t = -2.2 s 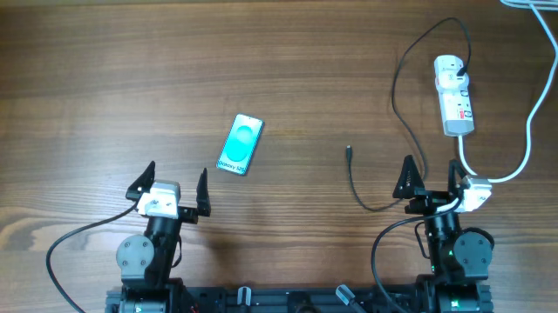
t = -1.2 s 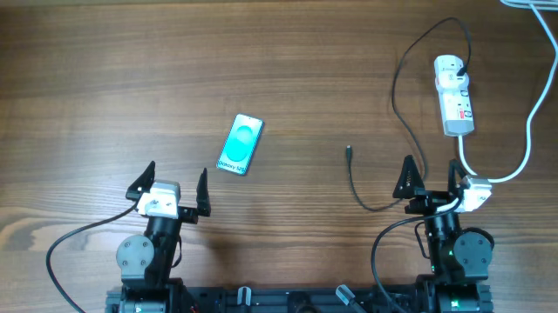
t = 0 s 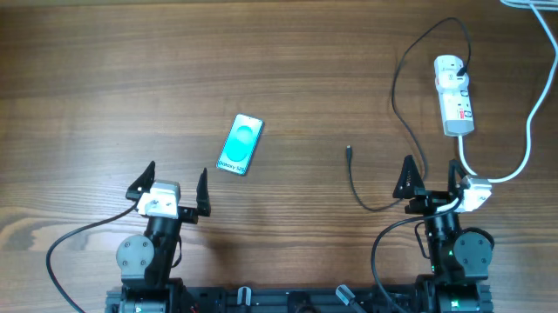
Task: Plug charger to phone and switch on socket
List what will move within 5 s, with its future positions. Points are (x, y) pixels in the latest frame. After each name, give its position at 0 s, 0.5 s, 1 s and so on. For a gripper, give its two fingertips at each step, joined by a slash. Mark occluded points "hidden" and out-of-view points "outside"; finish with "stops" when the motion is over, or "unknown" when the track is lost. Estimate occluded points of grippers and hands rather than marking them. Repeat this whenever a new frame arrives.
robot's left gripper: (155, 162)/(203, 169) (155, 162)/(203, 169) (155, 162)/(203, 169) (155, 162)/(203, 169) (155, 162)/(203, 169) (155, 162)/(203, 169) (155, 162)/(203, 169) (155, 162)/(203, 169) (129, 142)/(186, 149) (186, 123)/(224, 118) (190, 120)/(228, 115)

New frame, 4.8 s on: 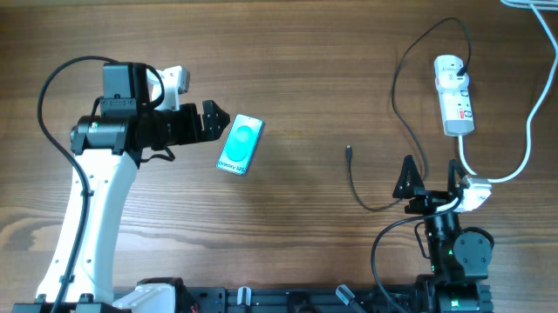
robot's left gripper: (190, 124)/(228, 119) (199, 124)/(237, 118) (214, 134)/(253, 134) (220, 133)/(257, 137) (225, 146)/(256, 149) (225, 147)/(256, 143) (226, 142)/(257, 139) (228, 142)/(255, 139) stops

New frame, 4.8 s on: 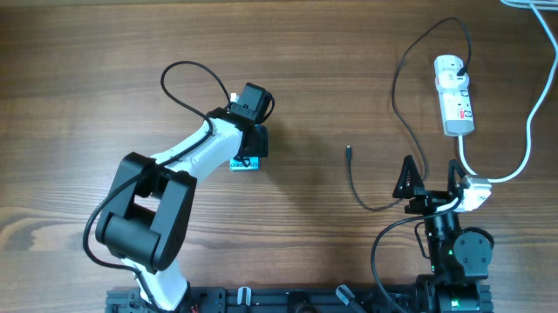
light blue smartphone: (244, 142) (244, 125) (239, 103) (242, 118) (245, 130) (245, 130) (245, 130) (248, 135) (251, 139) (259, 142) (259, 142)
robot's left gripper: (232, 145)/(258, 145) (231, 130)/(258, 130) (227, 109)/(257, 108) (221, 108)/(255, 105) (222, 109)/(262, 118) (227, 118)/(261, 133) (233, 126)/(260, 136) (236, 133)/(263, 142) (241, 137)/(265, 146) (241, 126)/(268, 135) (199, 131)/(211, 128)
robot's right gripper: (409, 156)/(450, 160) (409, 156)/(450, 160) (396, 150)/(438, 142) (349, 108)/(376, 113) (343, 112)/(372, 116) (356, 106)/(391, 112) (356, 106)/(392, 112) (356, 105)/(392, 112) (356, 105)/(391, 112) (358, 88)/(392, 97) (282, 130)/(308, 133)

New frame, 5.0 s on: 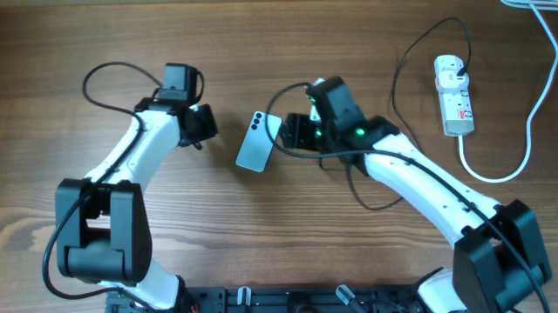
light blue smartphone: (259, 142) (259, 142) (259, 142) (259, 142) (259, 142) (260, 142) (262, 143) (264, 143) (265, 140) (264, 122) (263, 102)
robot's left gripper: (199, 131)/(211, 128) (173, 147)/(203, 132) (173, 147)/(203, 132) (173, 148)/(203, 133) (173, 149)/(203, 134) (173, 149)/(203, 134) (173, 148)/(203, 134) (173, 148)/(203, 134) (173, 148)/(203, 133) (173, 148)/(203, 133) (192, 141)/(221, 129)
robot's right gripper: (282, 130)/(308, 133) (240, 122)/(279, 127) (257, 131)/(287, 138) (247, 125)/(279, 131) (248, 138)/(281, 141) (245, 138)/(277, 141) (252, 141)/(285, 140) (252, 142)/(278, 140) (254, 137)/(280, 137) (252, 123)/(275, 129) (259, 88)/(272, 99)

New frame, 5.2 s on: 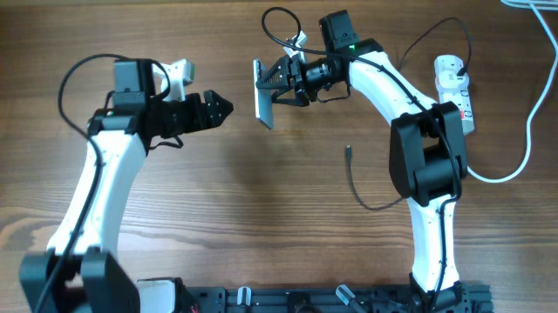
light blue smartphone: (263, 94) (256, 98) (244, 91) (232, 85) (226, 81) (245, 92) (264, 123) (265, 143) (250, 131) (257, 117) (253, 124)
robot's left gripper: (206, 115)/(232, 109) (236, 109)/(262, 109) (244, 113)/(251, 113) (238, 101)/(238, 101) (230, 90)/(230, 90) (246, 100)/(246, 99) (273, 136)/(273, 135) (264, 139)/(264, 138) (253, 138)/(253, 138) (256, 116)/(256, 116) (249, 127)/(249, 126)
robot's right gripper: (259, 86)/(270, 98) (251, 90)/(263, 102) (241, 98)/(253, 110) (264, 70)/(275, 89) (268, 68)/(273, 90) (288, 91)/(300, 101) (367, 114)/(368, 114) (373, 118)/(374, 118) (373, 116)/(373, 116) (349, 132)/(368, 132) (355, 152)/(356, 152)

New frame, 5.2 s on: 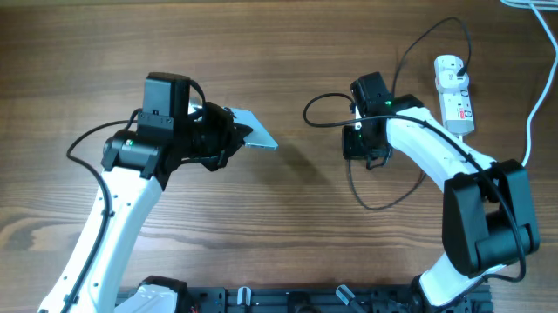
light blue smartphone: (249, 129) (250, 133) (251, 135) (251, 136) (252, 134) (255, 126) (255, 125) (255, 124) (246, 120) (236, 115) (229, 111)
robot's left gripper: (249, 132)/(249, 131) (253, 137)/(253, 137) (253, 139)/(253, 138) (253, 139)/(253, 139) (253, 139)/(253, 139) (255, 130)/(255, 129) (255, 129)/(255, 129) (255, 129)/(255, 129) (255, 129)/(255, 129) (235, 118)/(235, 118) (229, 116)/(229, 116)
robot's right gripper: (355, 153)/(356, 153) (352, 152)/(355, 153) (347, 153)/(349, 153) (341, 160)/(345, 161) (344, 168)/(344, 168) (347, 167)/(348, 167) (346, 162)/(353, 161) (343, 160)/(348, 159) (346, 163)/(347, 163) (341, 160)/(355, 157) (346, 157)/(349, 157)

